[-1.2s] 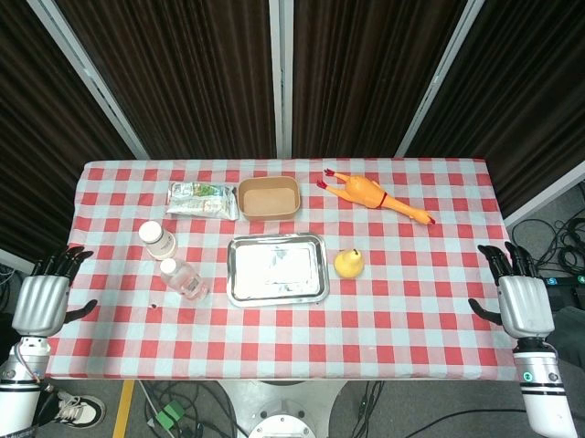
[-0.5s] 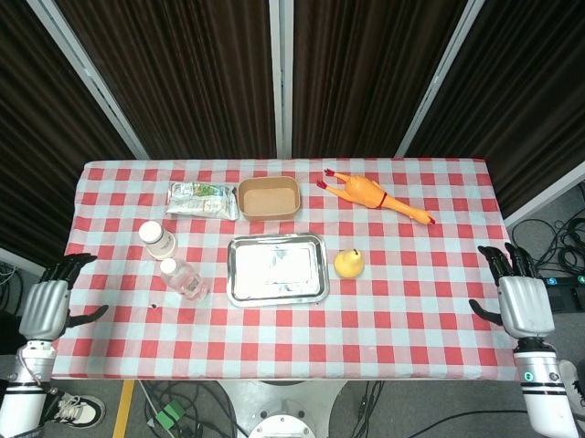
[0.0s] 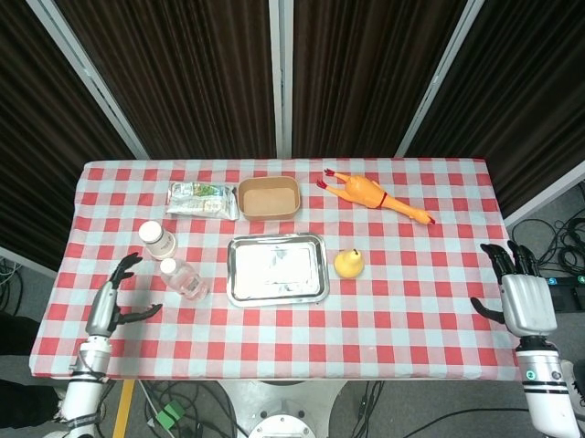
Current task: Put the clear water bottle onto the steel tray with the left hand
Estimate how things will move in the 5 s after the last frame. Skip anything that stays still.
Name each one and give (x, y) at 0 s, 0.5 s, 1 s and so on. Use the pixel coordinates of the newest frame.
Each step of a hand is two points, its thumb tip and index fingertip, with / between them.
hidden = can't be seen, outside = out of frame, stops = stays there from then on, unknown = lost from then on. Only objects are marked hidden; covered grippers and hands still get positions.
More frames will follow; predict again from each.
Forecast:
clear water bottle: (184, 279) (185, 278) (182, 276) (153, 265) (108, 254) (108, 263) (200, 249) (211, 239) (197, 229) (181, 225) (193, 240)
left robot hand: (162, 305)/(143, 258) (192, 292)/(176, 249) (204, 283)/(188, 251) (179, 268)/(162, 248) (140, 258)/(129, 238) (141, 268)/(131, 247) (224, 257)/(215, 239) (234, 249)/(224, 227) (221, 238)/(209, 215) (207, 232)/(194, 211) (217, 247)/(206, 226)

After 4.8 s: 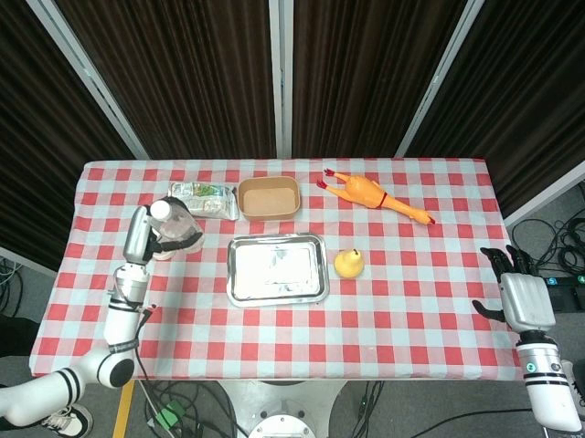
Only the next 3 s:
clear water bottle: (176, 226) (217, 254) (246, 251) (246, 258) (249, 252) (250, 259) (250, 259)
left robot hand: (202, 233)/(190, 213) (238, 261)/(227, 239) (264, 257)/(251, 232) (263, 262)/(254, 227) (271, 250)/(265, 208) (251, 231)/(240, 178) (166, 220)/(157, 171)

